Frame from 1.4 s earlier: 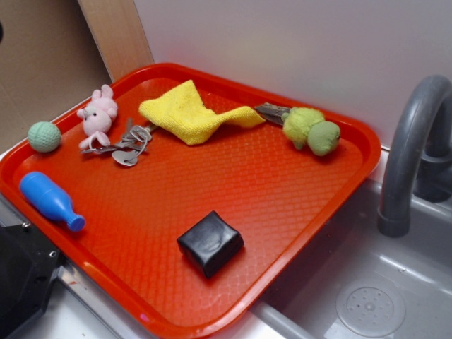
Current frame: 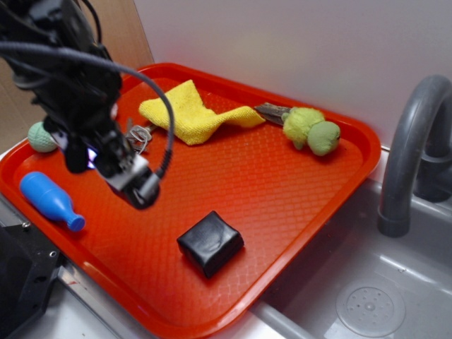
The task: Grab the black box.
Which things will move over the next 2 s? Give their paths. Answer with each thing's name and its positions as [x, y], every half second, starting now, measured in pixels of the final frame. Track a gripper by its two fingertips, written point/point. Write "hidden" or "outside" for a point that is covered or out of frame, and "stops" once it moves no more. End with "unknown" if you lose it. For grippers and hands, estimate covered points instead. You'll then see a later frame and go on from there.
robot's right gripper: [101, 160]/[139, 190] [156, 189]/[189, 229] [192, 206]/[225, 246] [203, 234]/[233, 276] [185, 221]/[204, 249]

